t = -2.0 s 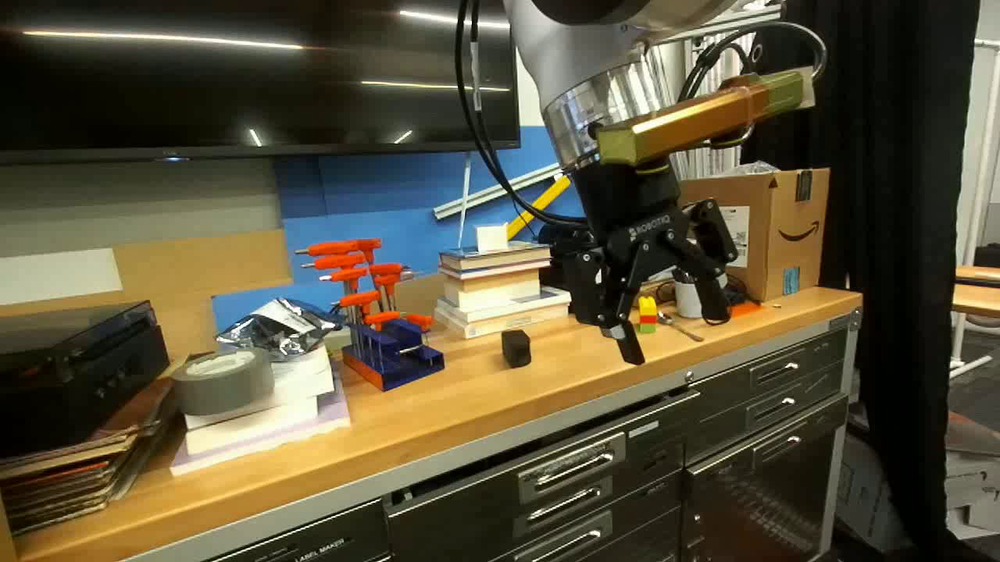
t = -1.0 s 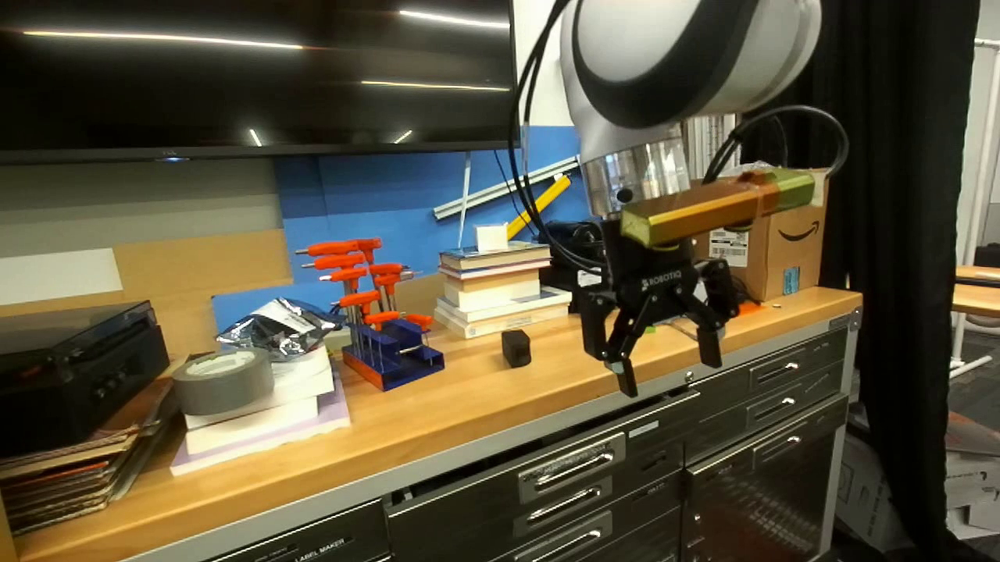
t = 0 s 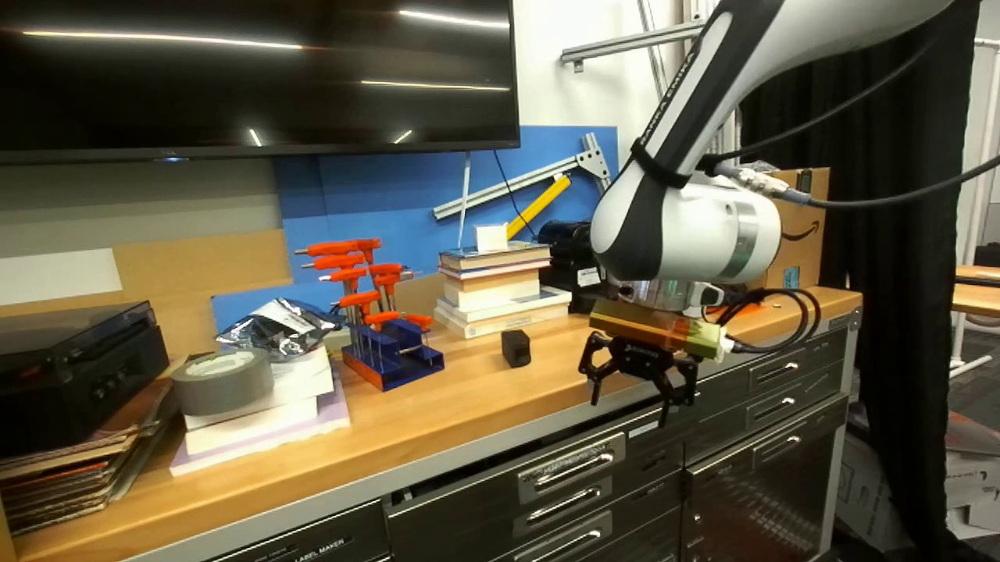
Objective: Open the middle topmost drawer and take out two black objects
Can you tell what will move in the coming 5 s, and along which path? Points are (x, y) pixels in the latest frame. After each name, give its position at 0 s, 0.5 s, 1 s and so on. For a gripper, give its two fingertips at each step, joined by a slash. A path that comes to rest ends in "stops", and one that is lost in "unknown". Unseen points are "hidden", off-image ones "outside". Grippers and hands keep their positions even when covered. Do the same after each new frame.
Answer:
black metal drawer: (547, 476) (547, 476) (547, 476) (547, 476) (547, 476) (547, 476) (552, 481) (564, 489) (583, 498) (603, 503) (618, 506)
black clamp with knob: hidden hidden hidden hidden hidden hidden hidden hidden (573, 494) (590, 514) (608, 531)
black bracket with knob: hidden hidden hidden hidden hidden hidden hidden hidden (555, 455) (569, 468) (583, 481)
gripper: (658, 423)/(597, 404) (631, 430)/(585, 398) (631, 439)/(586, 405) (633, 455)/(591, 418) (624, 464)/(587, 422) (627, 476)/(593, 431) (633, 486)/(601, 443) (682, 504)/(640, 460) (770, 527)/(711, 485) (797, 520)/(730, 488) (875, 518)/(798, 494)

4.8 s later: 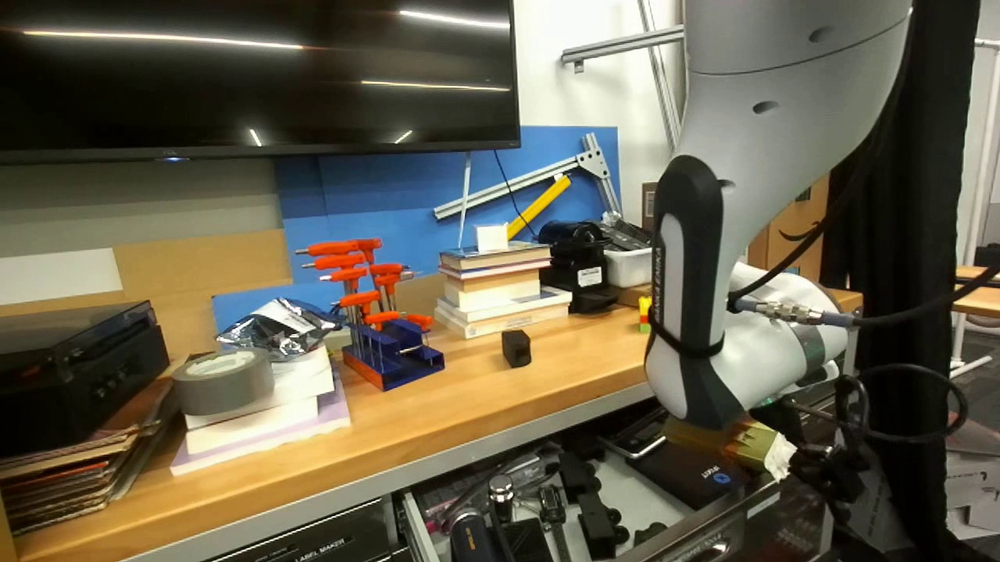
black clamp with knob: (602, 526) (617, 539) (631, 550) stops
small black block: (583, 442) (597, 452) (609, 461) (609, 461) (609, 461) hidden hidden hidden hidden hidden hidden
black bracket with knob: (577, 476) (592, 489) (605, 500) (605, 500) (605, 500) hidden hidden hidden hidden hidden hidden
black and silver digital scale: (636, 431) (650, 438) (662, 445) (662, 445) (662, 445) hidden hidden hidden hidden hidden hidden
gripper: (839, 516)/(766, 490) (870, 501)/(789, 482) (763, 476)/(688, 462) (698, 480)/(623, 472) (671, 514)/(594, 517) outside outside outside (650, 559)/outside (653, 554)/outside outside

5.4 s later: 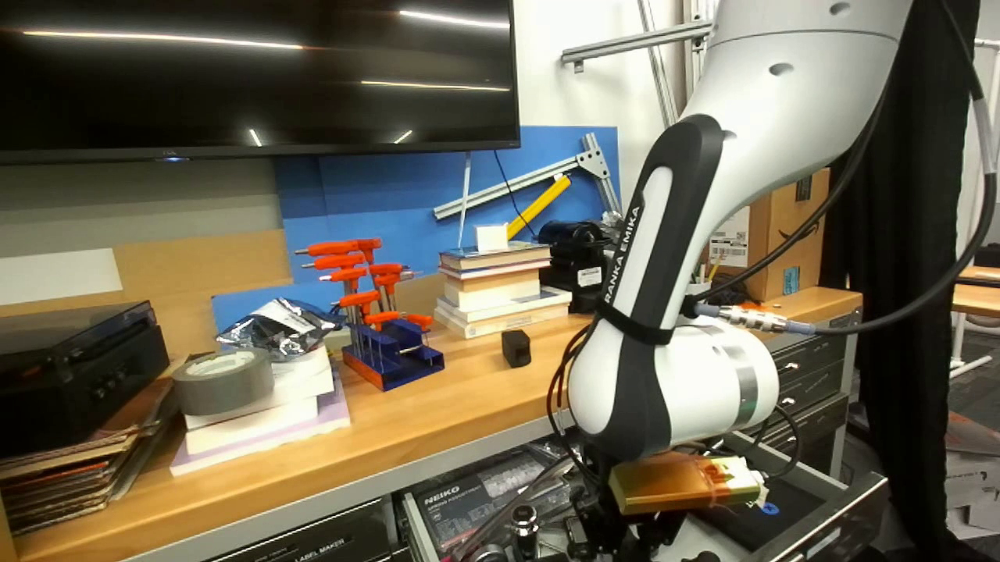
black clamp with knob: (630, 551) (639, 503) (598, 394) (580, 357) (573, 338) (582, 340) stops
gripper: outside (643, 511)/(619, 514) (607, 400)/(584, 402) (574, 350)/(554, 350) (583, 346)/(565, 346) (589, 346)/(571, 345) (603, 347)/(559, 348) (612, 354)/(560, 359) (644, 384)/(586, 394) (666, 433)/(606, 444) (650, 454)/(593, 464)

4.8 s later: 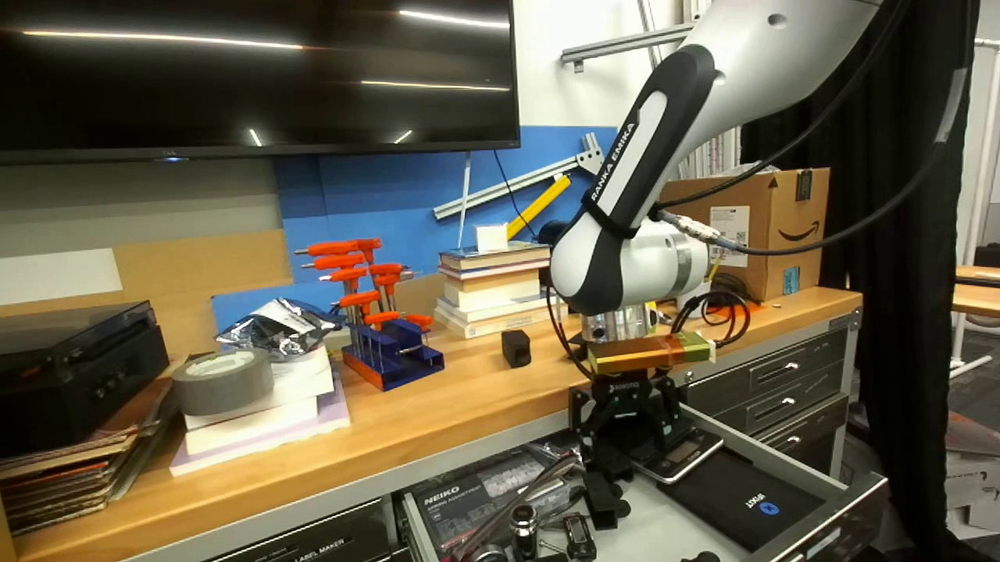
gripper: (658, 450)/(599, 460) (641, 457)/(587, 467) (629, 453)/(578, 463) (625, 451)/(576, 461) (631, 449)/(582, 459) (640, 451)/(591, 460) (638, 451)/(590, 460) (631, 453)/(584, 462) (624, 460)/(577, 467) (628, 464)/(581, 472) (636, 468)/(589, 479)

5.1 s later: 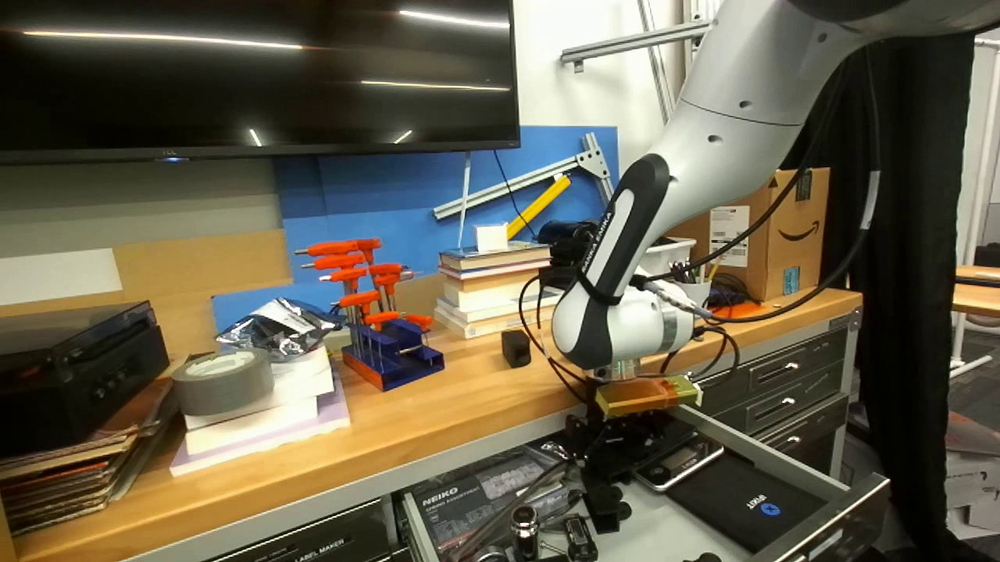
small black block: (612, 464) (610, 468) (598, 480) (590, 485) (585, 481) (589, 476) (594, 471) (624, 465) (643, 428) (633, 370) (628, 341)
black bracket with knob: (606, 503) (606, 506) (604, 511) (601, 513) (597, 509) (600, 507) (603, 504) (617, 517) (623, 523) stops
gripper: (636, 468)/(589, 479) (633, 472)/(586, 486) (618, 493)/(570, 512) (608, 501)/(560, 522) (614, 491)/(562, 506) (616, 484)/(567, 491) (610, 487)/(580, 490) (637, 487)/(606, 492) (672, 455)/(638, 461) (654, 393)/(622, 396) (639, 343)/(611, 343)

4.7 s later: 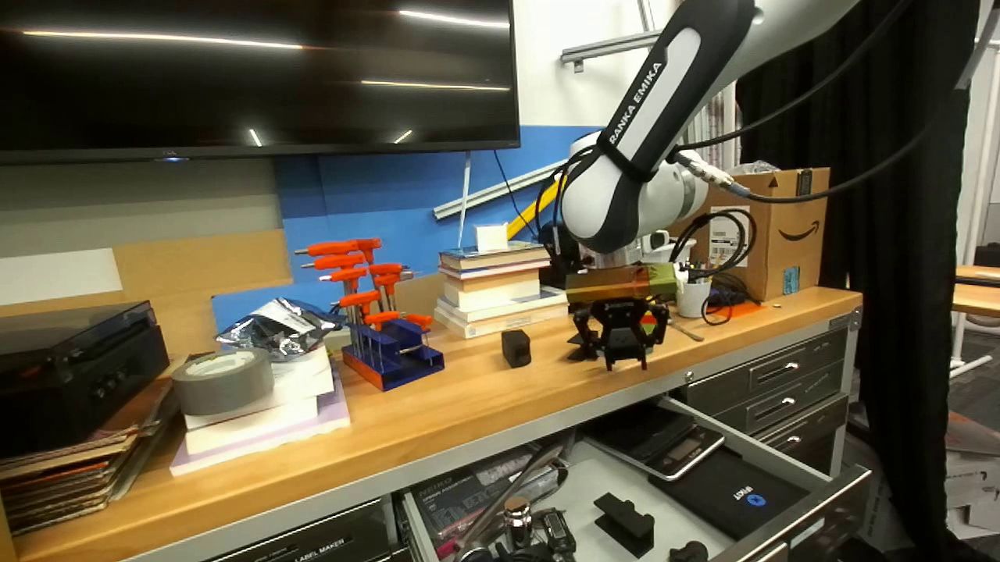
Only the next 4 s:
small black block: (625, 347) (630, 336) stops
gripper: (643, 366)/(613, 368) (644, 335)/(617, 336) (651, 346)/(626, 346) (646, 345)/(620, 344) (650, 341)/(606, 339) (637, 324)/(591, 323) (657, 292)/(600, 298) (702, 268)/(632, 273) (780, 218)/(699, 219)

